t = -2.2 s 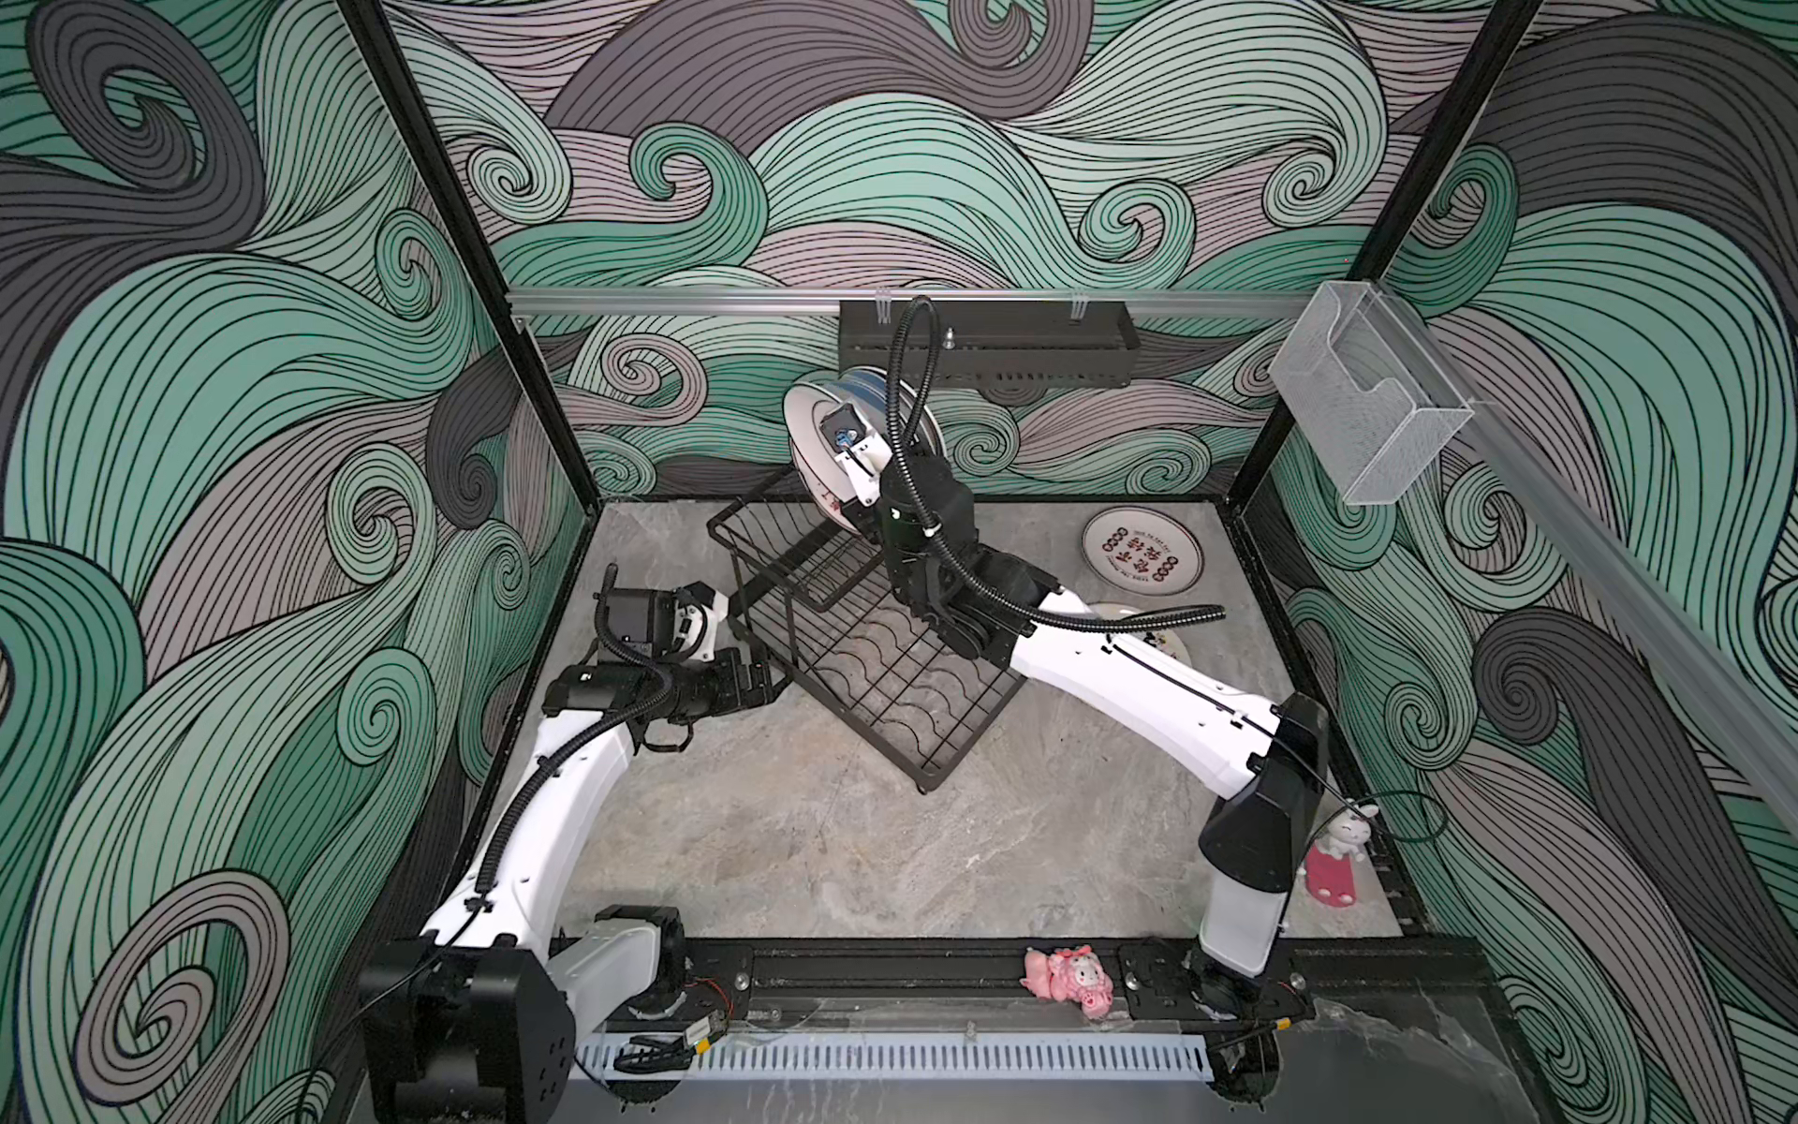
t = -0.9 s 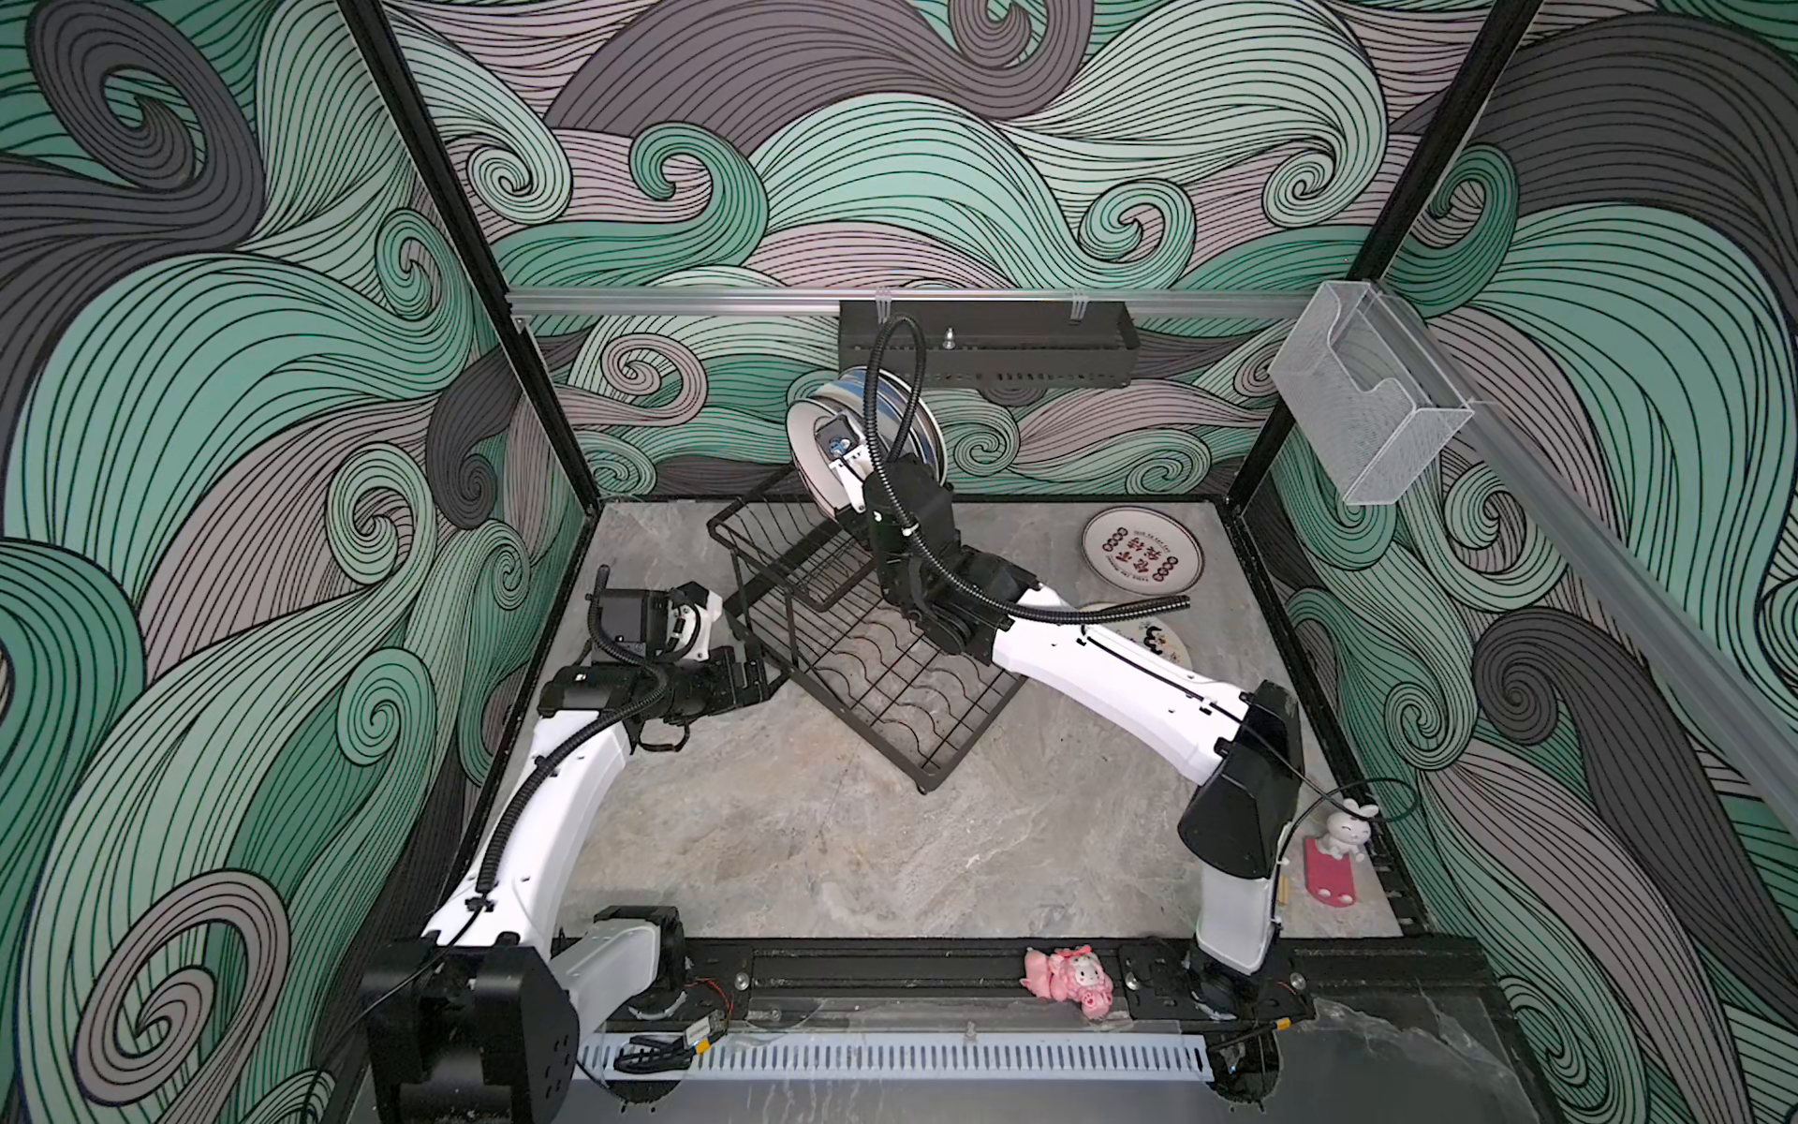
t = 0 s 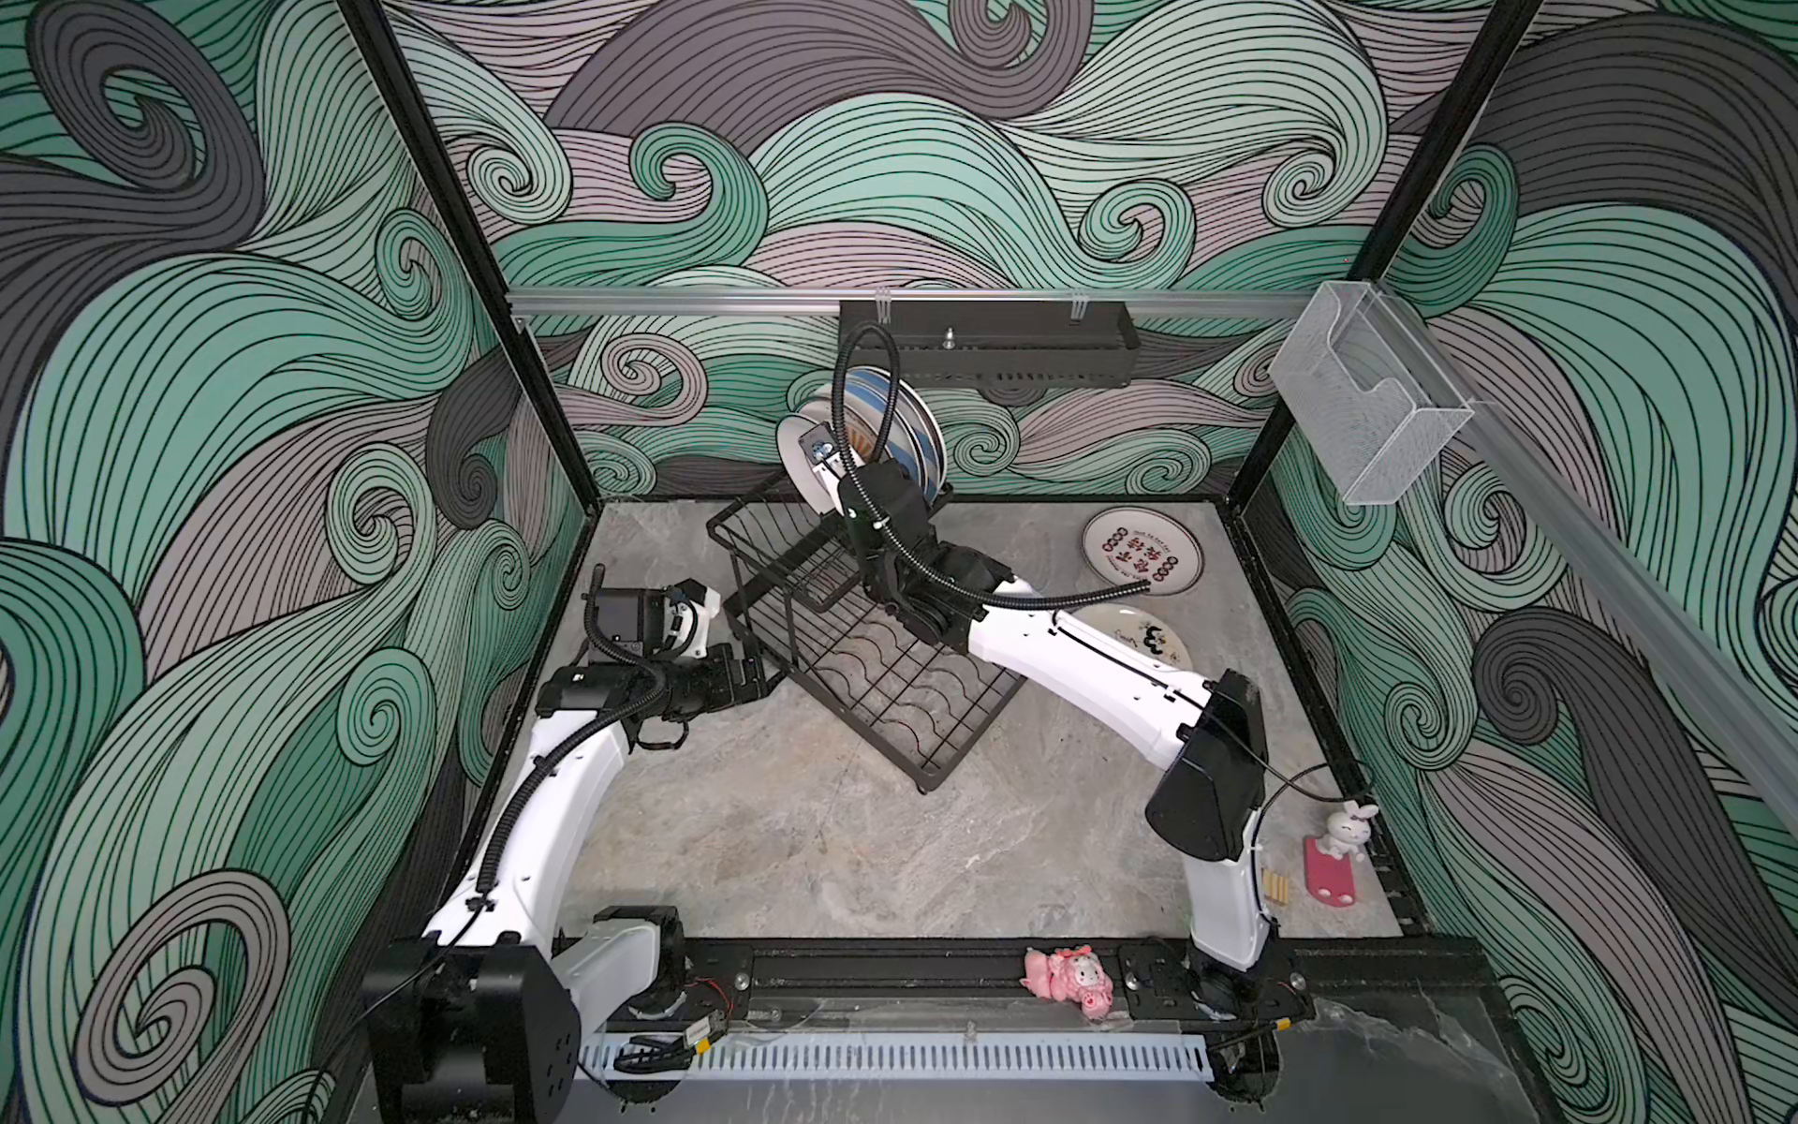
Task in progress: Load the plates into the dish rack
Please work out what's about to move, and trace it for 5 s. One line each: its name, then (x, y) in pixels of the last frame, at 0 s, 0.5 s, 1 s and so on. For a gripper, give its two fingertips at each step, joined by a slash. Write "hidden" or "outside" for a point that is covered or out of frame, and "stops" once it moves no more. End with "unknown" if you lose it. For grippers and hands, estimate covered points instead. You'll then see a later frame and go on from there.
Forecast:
right gripper: (829, 520)/(843, 511) (823, 509)/(843, 500) (826, 492)/(851, 483) (882, 481)/(905, 469) (1053, 591)/(1059, 565) (1103, 658)/(1113, 625) (1091, 651)/(1107, 617) (1072, 650)/(1091, 618) (1063, 663)/(1083, 632) (1064, 680)/(1082, 651) (1040, 717)/(1059, 688)

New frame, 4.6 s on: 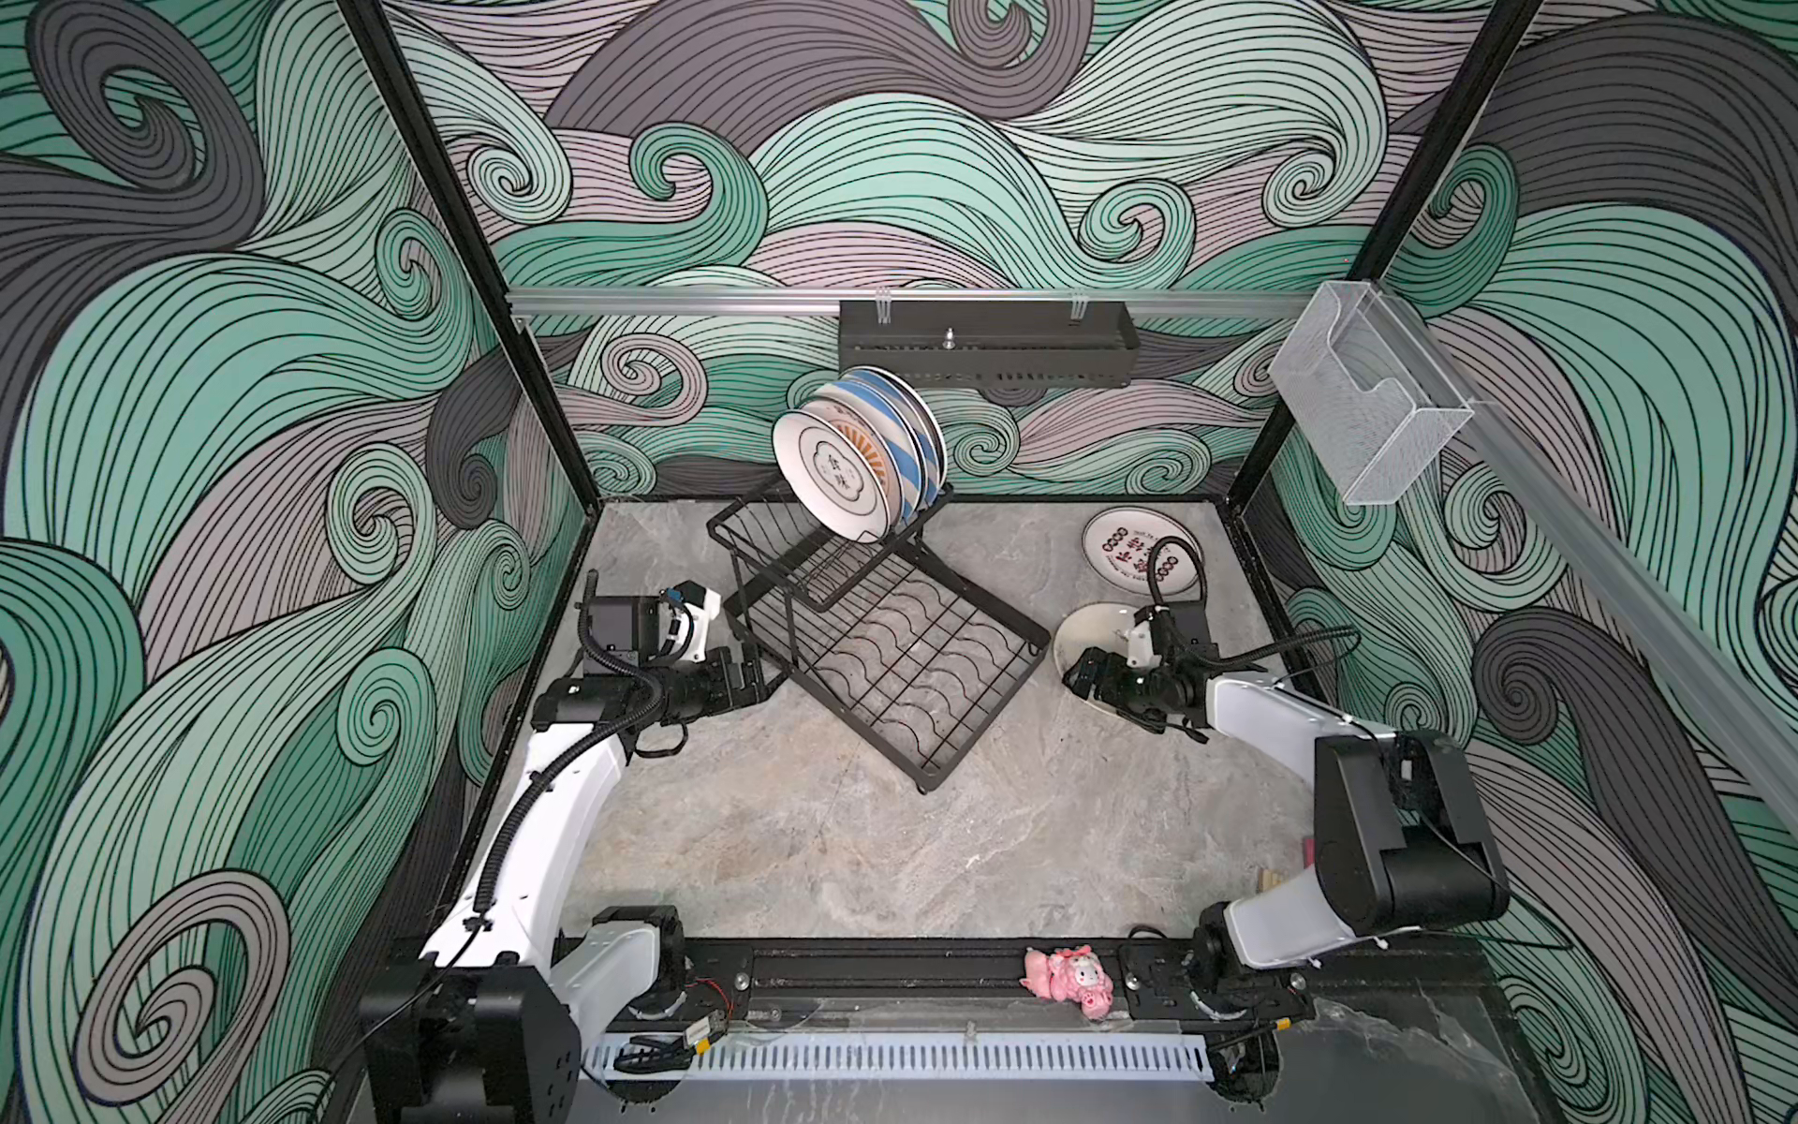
cream floral plate: (1121, 660) (1110, 700) (1082, 745) (1063, 759) (1059, 762) (1059, 762) (1059, 762) (1059, 762) (1060, 757) (1081, 742) (1048, 642)
left gripper: (775, 663)/(767, 691) (775, 663)/(767, 691) (775, 663)/(767, 691) (808, 684)/(800, 712) (873, 722)/(862, 748) (904, 737)/(892, 763) (907, 736)/(896, 762) (905, 736)/(894, 762) (897, 730)/(886, 756) (865, 697)/(855, 725) (808, 657)/(800, 685)
right gripper: (1065, 683)/(1082, 655) (1034, 725)/(1053, 697) (989, 759)/(1008, 731) (1019, 759)/(1037, 728) (1084, 797)/(1103, 768) (1103, 800)/(1120, 778) (1102, 790)/(1116, 771) (1106, 792)/(1118, 778) (1117, 790)/(1125, 781) (1141, 767)/(1148, 756) (1114, 656)/(1117, 643)

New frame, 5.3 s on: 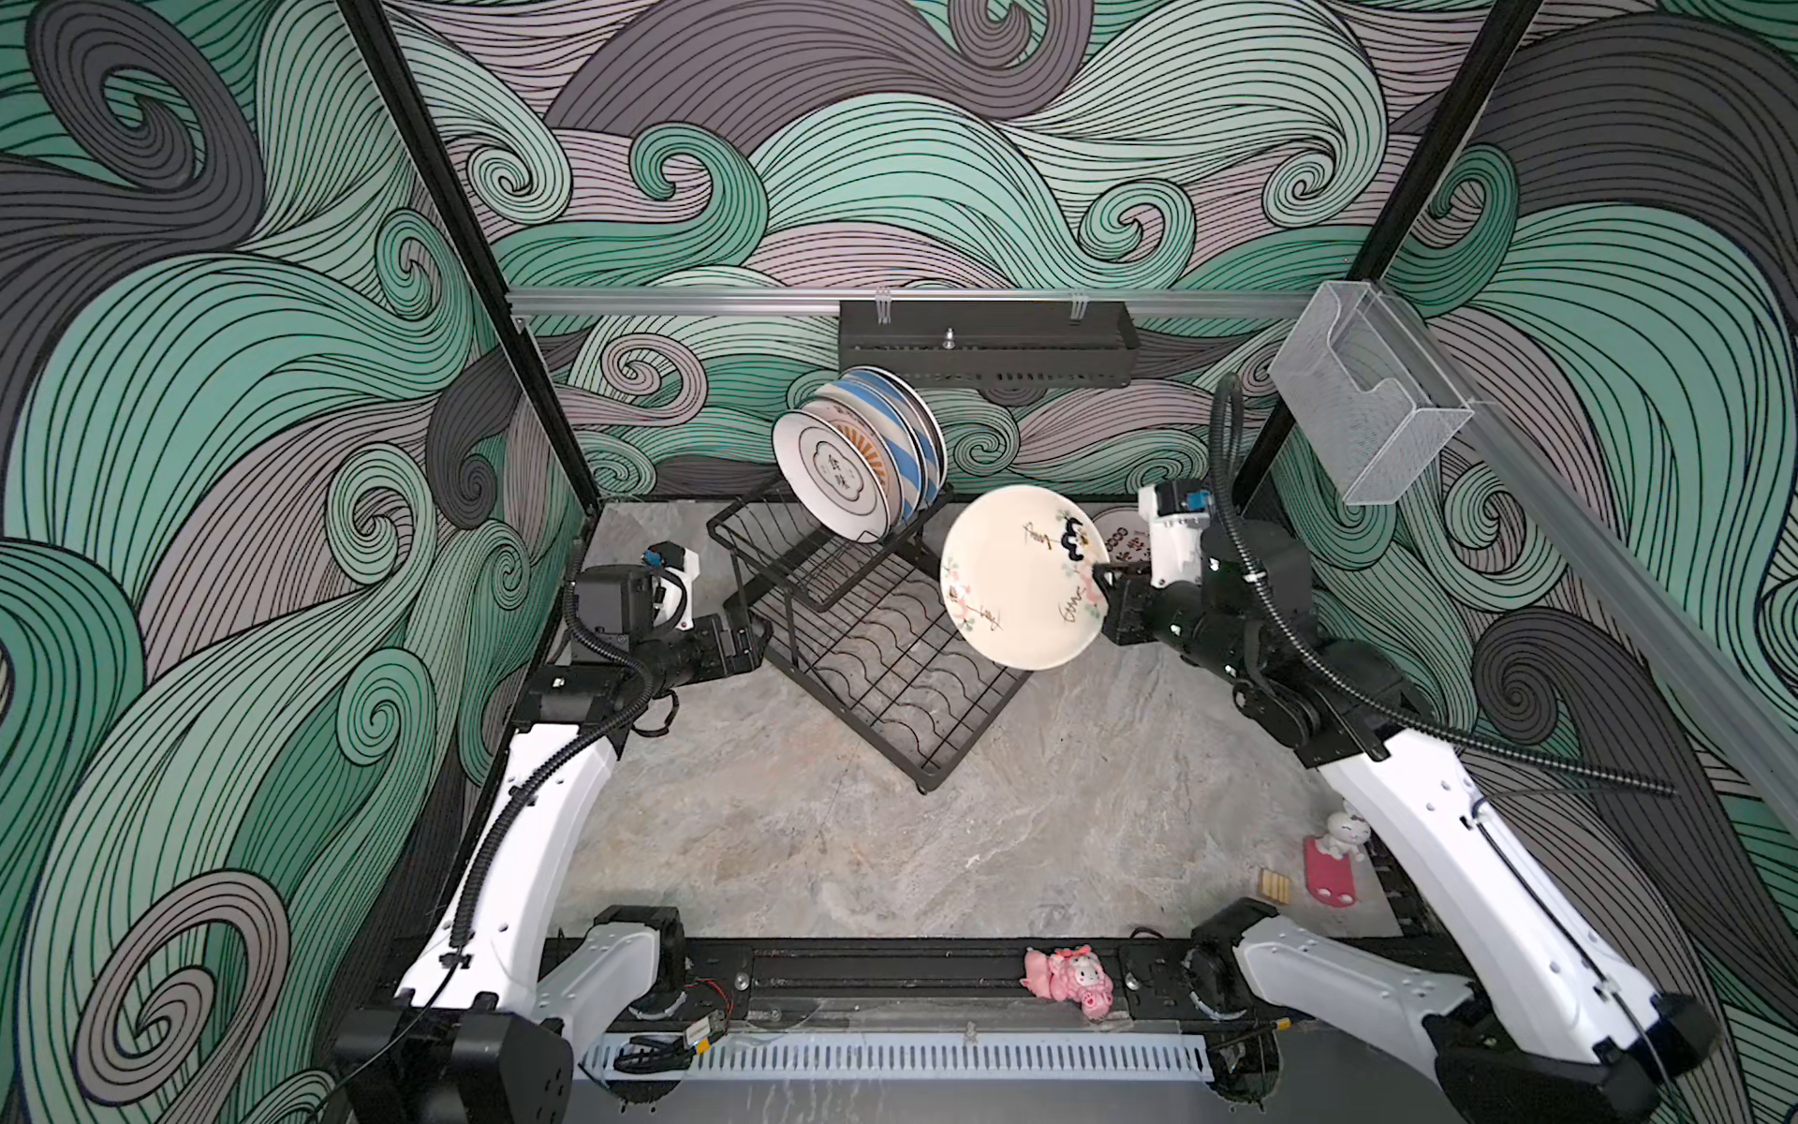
cream floral plate: (1025, 576) (920, 528) (876, 476) (854, 471) (840, 472) (840, 472) (839, 473) (825, 480) (814, 487) (811, 498) (809, 503)
right gripper: (1096, 582)/(1096, 568) (979, 570)/(978, 556) (920, 529)/(927, 515) (884, 523)/(896, 510) (858, 522)/(872, 511) (853, 521)/(867, 510) (848, 520)/(862, 509) (833, 523)/(847, 512) (824, 522)/(839, 511) (829, 497)/(849, 484) (864, 482)/(884, 464)

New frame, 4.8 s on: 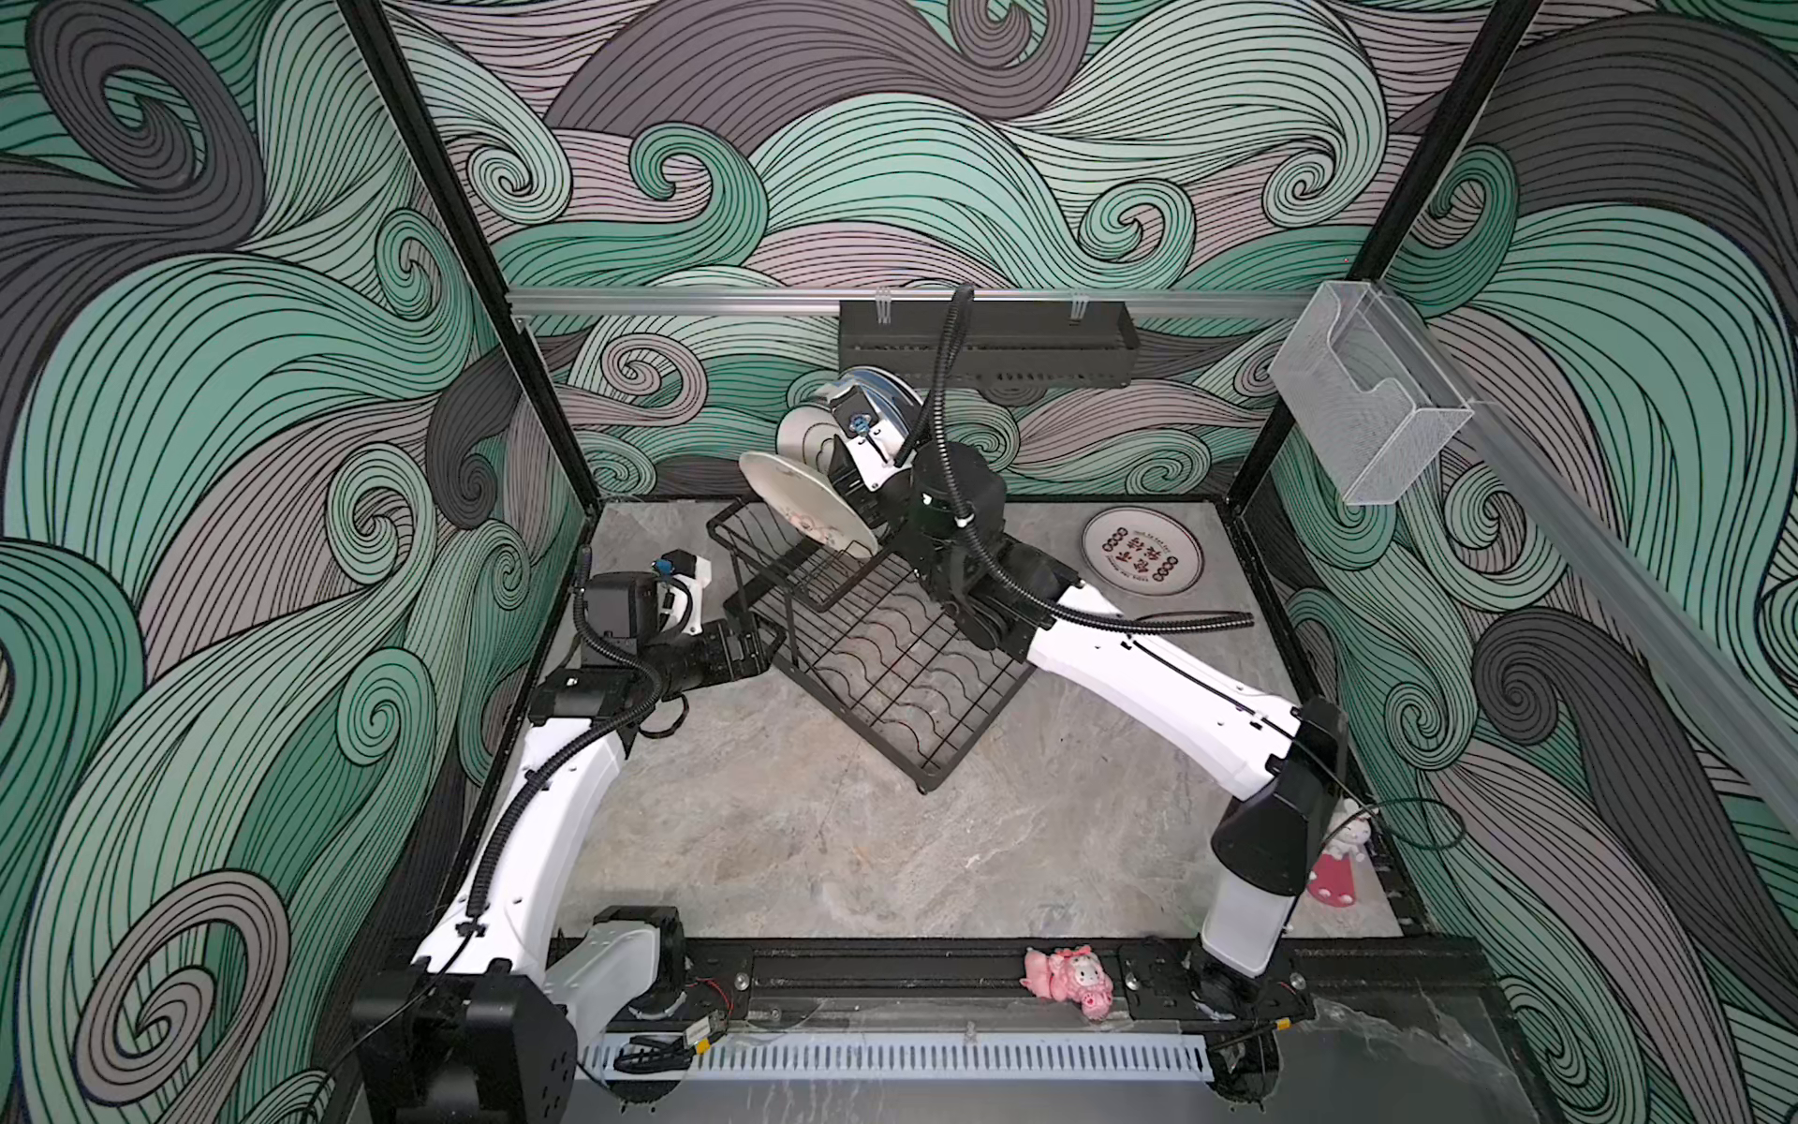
right gripper: (832, 483)/(854, 469) (876, 493)/(890, 473) (823, 542)/(828, 520) (802, 523)/(815, 504) (806, 495)/(818, 483) (820, 478)/(832, 467) (825, 473)/(837, 461) (830, 473)/(842, 461) (840, 476)/(854, 461) (869, 482)/(883, 462) (968, 519)/(975, 492)

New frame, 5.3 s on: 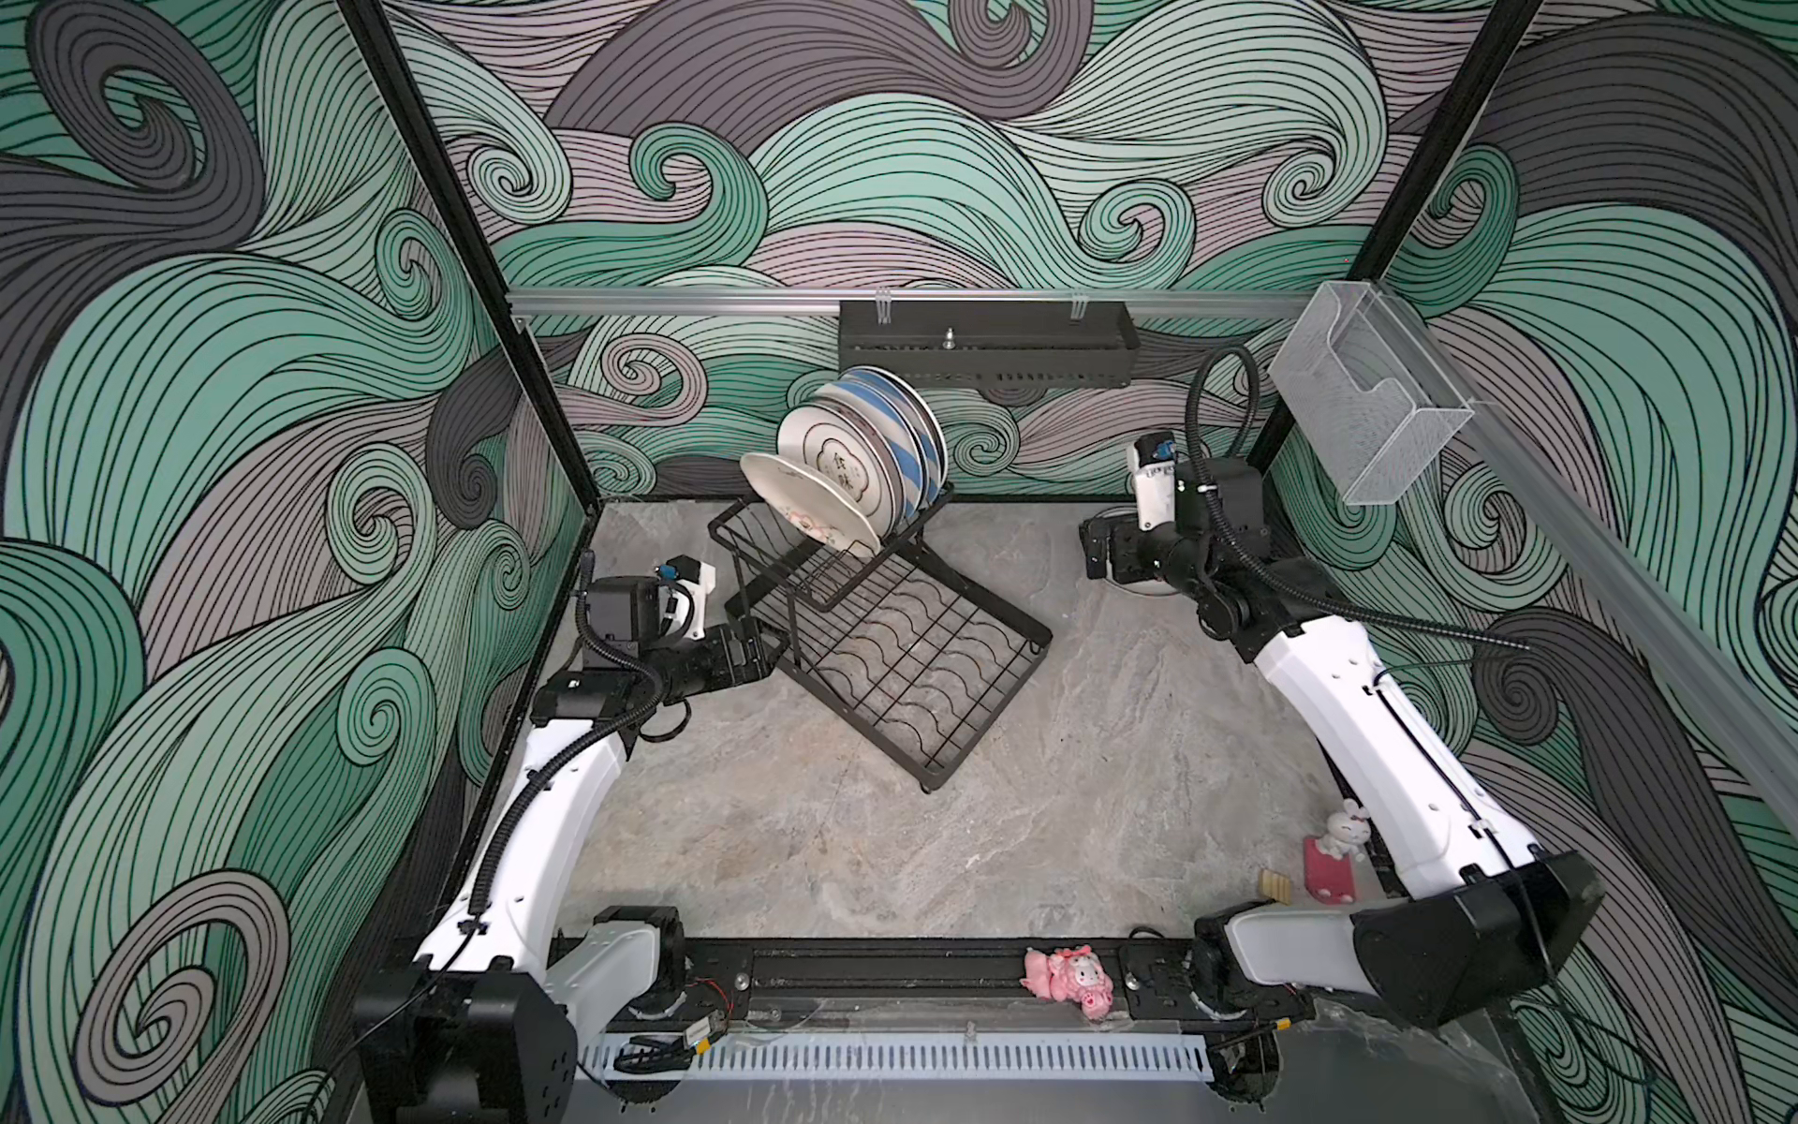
white plate with red characters: (1141, 548) (1141, 548) (1141, 548) (1141, 548) (1141, 548) (1141, 566) (1139, 611) (1121, 668) (1102, 725) (1083, 755) (1076, 764)
left gripper: (784, 638)/(778, 666) (781, 652)/(775, 680) (781, 652)/(775, 680) (781, 652)/(775, 680) (781, 652)/(775, 680) (781, 652)/(775, 680) (782, 652)/(776, 680) (792, 657)/(785, 685) (802, 662)/(793, 690) (815, 678)/(806, 706) (829, 691)/(820, 717)
right gripper: (1087, 568)/(1084, 534) (1087, 576)/(1090, 542) (1104, 570)/(1113, 537) (1096, 572)/(1108, 541) (1089, 572)/(1104, 541) (1087, 586)/(1101, 555) (1085, 628)/(1099, 597) (1052, 687)/(1067, 655) (1018, 747)/(1035, 713) (1032, 757)/(1049, 723) (1086, 779)/(1105, 747)

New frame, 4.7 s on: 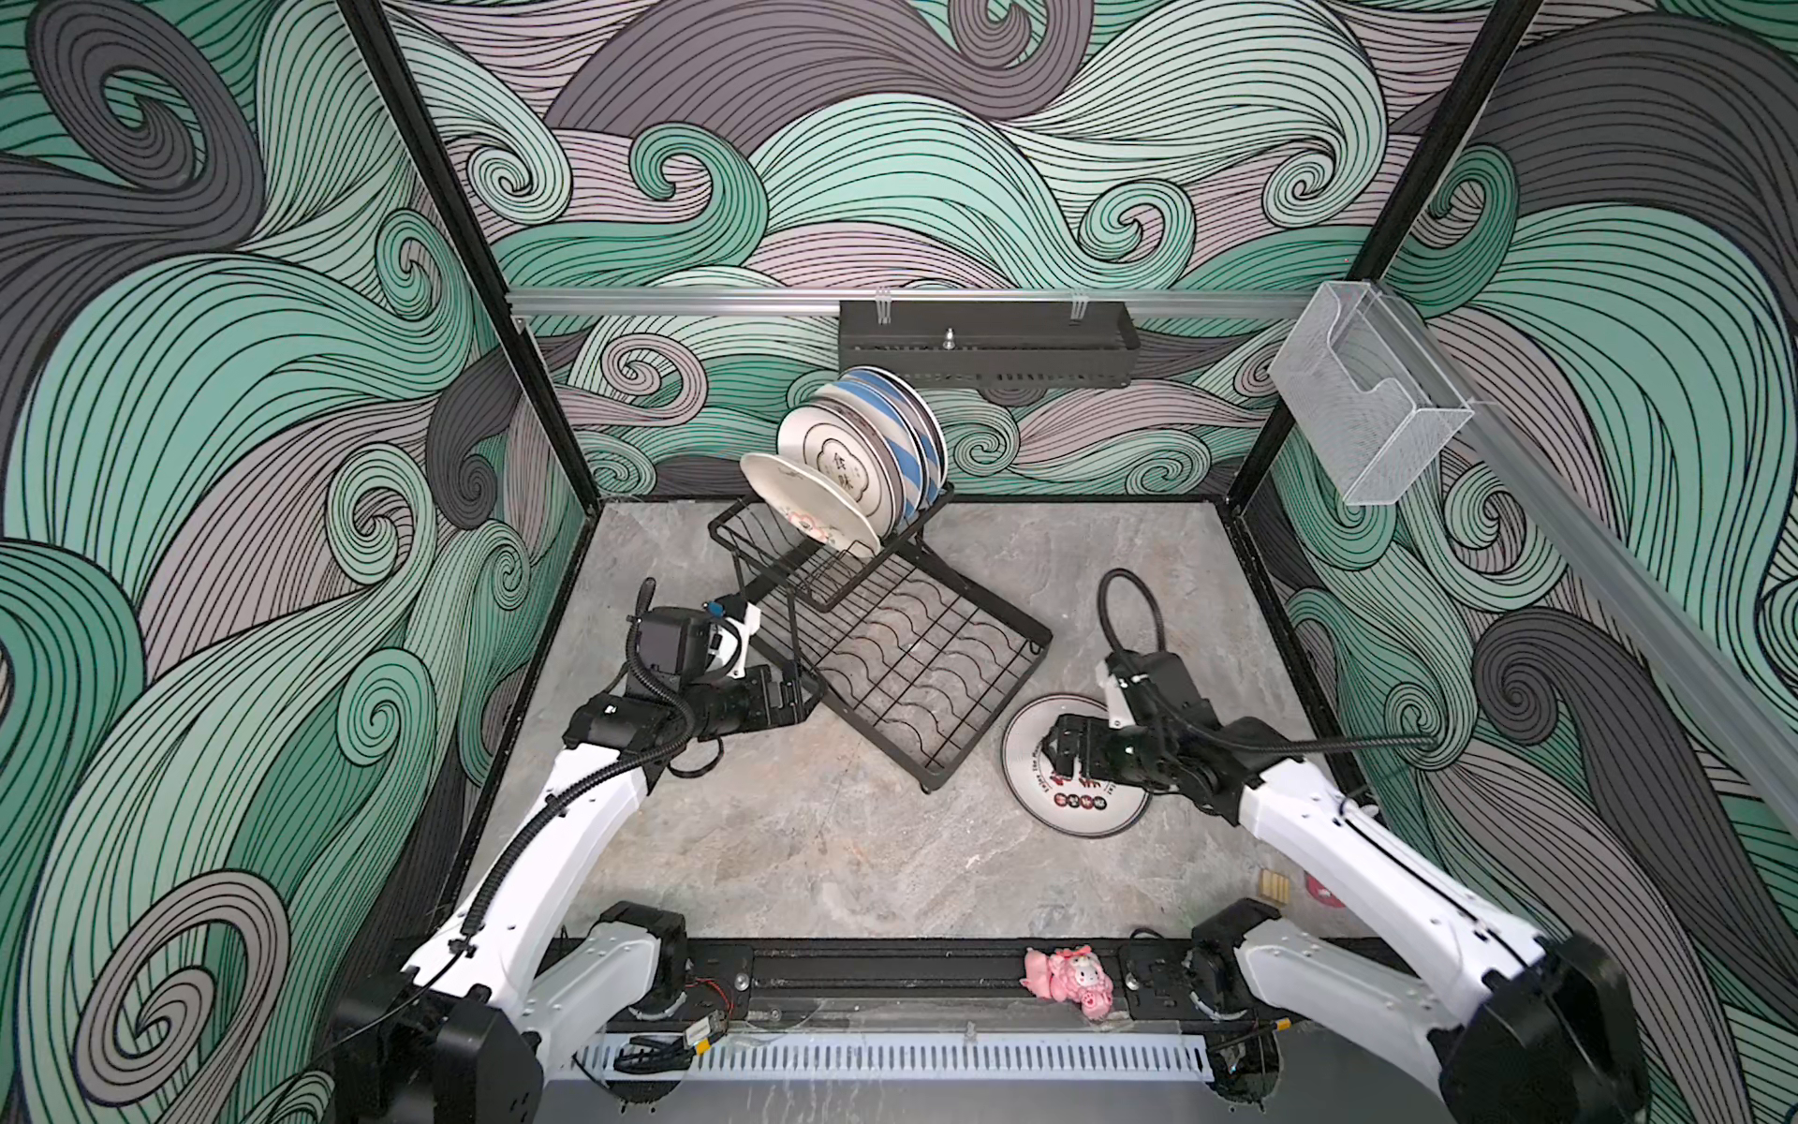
white plate with red characters: (1076, 764) (1076, 764) (1076, 764) (1074, 761) (1071, 754) (1085, 733) (1091, 656) (993, 563) (871, 525) (798, 492) (781, 492)
left gripper: (820, 686)/(812, 714) (834, 694)/(826, 719) (834, 694)/(826, 719) (834, 694)/(826, 719) (834, 694)/(826, 719) (832, 690)/(824, 715) (815, 665)/(807, 694) (776, 639)/(771, 668) (750, 632)/(747, 663) stops
right gripper: (1042, 756)/(1059, 722) (1115, 795)/(1135, 764) (1121, 804)/(1141, 784) (1125, 795)/(1140, 780) (1126, 791)/(1138, 779) (1143, 767)/(1151, 758) (1159, 683)/(1163, 672) (1068, 584)/(1069, 570) (927, 584)/(933, 570) (823, 559)/(837, 548) (798, 562)/(812, 551)

